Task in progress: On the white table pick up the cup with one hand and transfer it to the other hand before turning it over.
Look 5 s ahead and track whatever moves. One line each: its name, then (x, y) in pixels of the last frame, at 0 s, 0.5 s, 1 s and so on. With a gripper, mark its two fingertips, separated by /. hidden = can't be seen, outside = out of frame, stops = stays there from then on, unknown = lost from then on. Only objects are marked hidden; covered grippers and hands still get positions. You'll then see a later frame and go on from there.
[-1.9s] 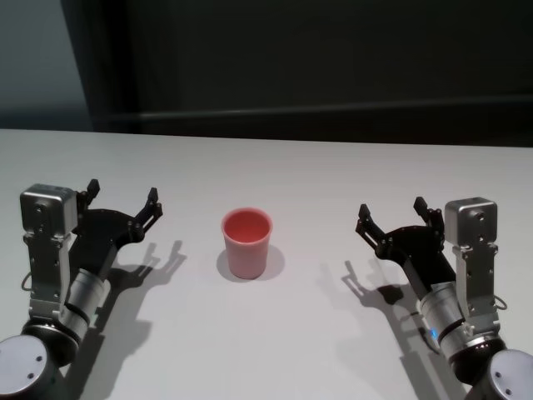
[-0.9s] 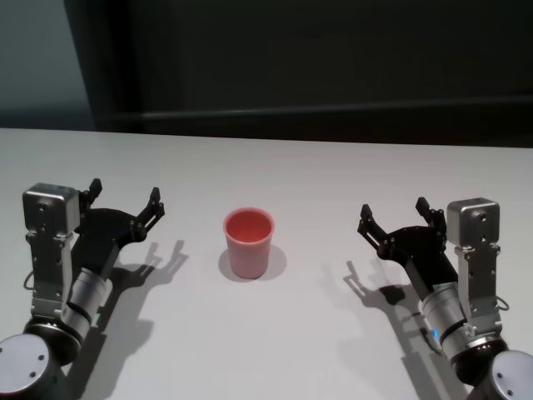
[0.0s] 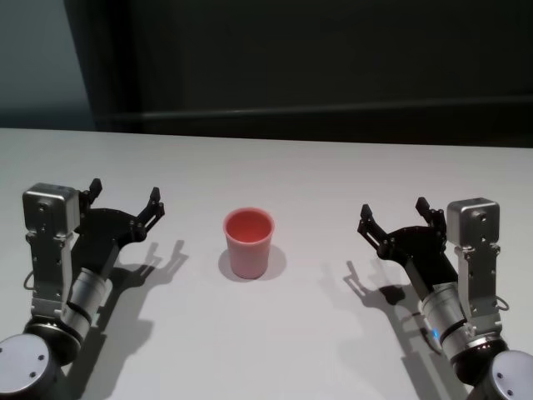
robot's left gripper: (93, 176)/(148, 184) (93, 176)/(148, 184) (93, 176)/(148, 184) (93, 176)/(148, 184) (93, 176)/(148, 184) (93, 176)/(148, 184) (93, 176)/(148, 184) (93, 176)/(148, 184) (93, 176)/(148, 184) (100, 167)/(155, 179) (113, 129)/(169, 155)

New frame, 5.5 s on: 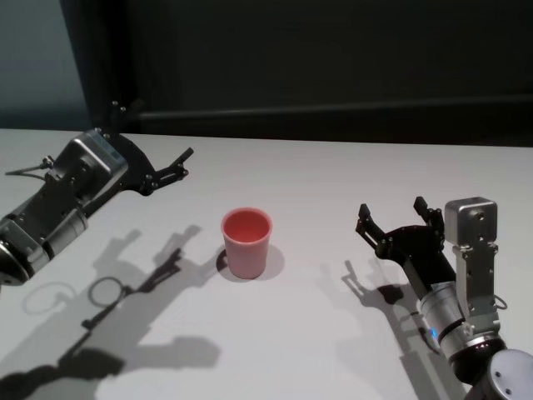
robot's left gripper: (140, 89)/(188, 135) (188, 65)/(216, 131) (234, 91)/(235, 158) (255, 135)/(235, 194) (260, 164)/(225, 212) (267, 187)/(225, 227) (272, 207)/(227, 241) (273, 220)/(227, 251) (266, 219)/(221, 249) (256, 219)/(212, 250) (249, 227)/(204, 257)

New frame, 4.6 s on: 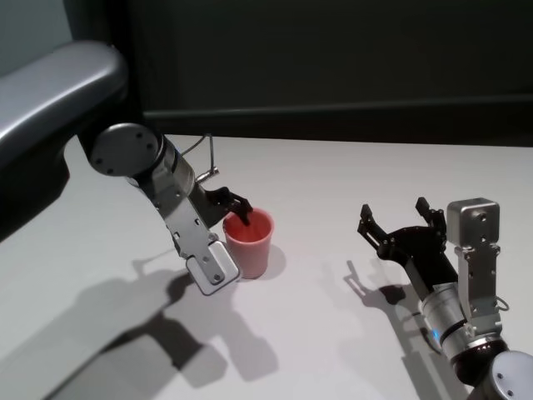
pink plastic cup: (247, 242) (247, 242) (247, 242) (247, 242) (247, 242) (247, 242) (242, 237) (244, 226) (251, 212) (258, 199) (270, 150)
robot's left gripper: (255, 221)/(210, 251) (249, 228)/(204, 258) (251, 228)/(207, 259) (255, 226)/(212, 258) (254, 227)/(213, 257) (248, 232)/(219, 253) (239, 237)/(227, 246) (234, 240)/(231, 242) (239, 238)/(235, 240) (247, 219)/(244, 222) (265, 172)/(264, 176)

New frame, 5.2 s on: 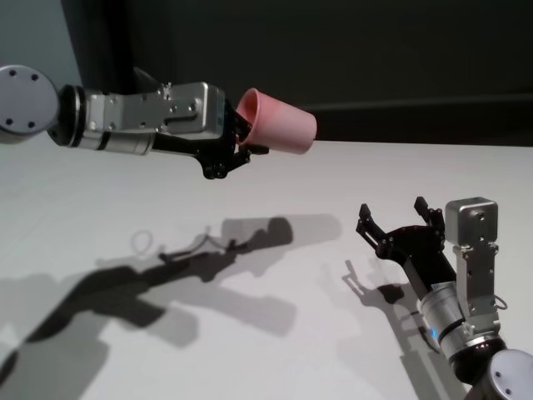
pink plastic cup: (277, 122) (281, 101) (290, 87) (295, 91) (299, 95) (300, 98) (303, 101) stops
robot's left gripper: (270, 152)/(270, 156) (280, 118)/(280, 122) (289, 104)/(291, 108) (296, 107)/(298, 112) (296, 109)/(298, 113) (298, 112)/(300, 116) (301, 114)/(302, 119) stops

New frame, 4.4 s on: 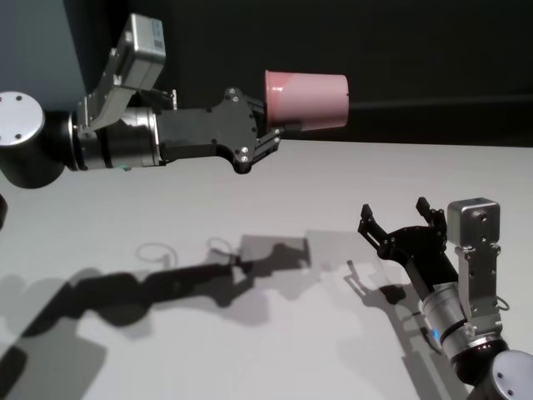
robot's right gripper: (367, 206)/(419, 200) (367, 206)/(419, 200) (378, 203)/(430, 201) (405, 190)/(452, 196) (427, 171)/(467, 184) (438, 154)/(466, 174) (451, 135)/(464, 160) (452, 119)/(451, 148) (434, 108)/(428, 137) (404, 99)/(396, 128) (378, 89)/(369, 119)

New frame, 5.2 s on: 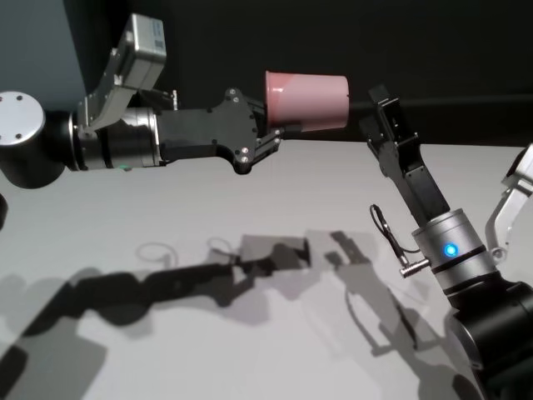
robot's right gripper: (372, 86)/(363, 116) (366, 79)/(357, 109) (358, 72)/(348, 102) (349, 72)/(340, 102) (338, 75)/(330, 104) (331, 75)/(323, 105) (325, 76)/(318, 105) (323, 76)/(316, 104) stops

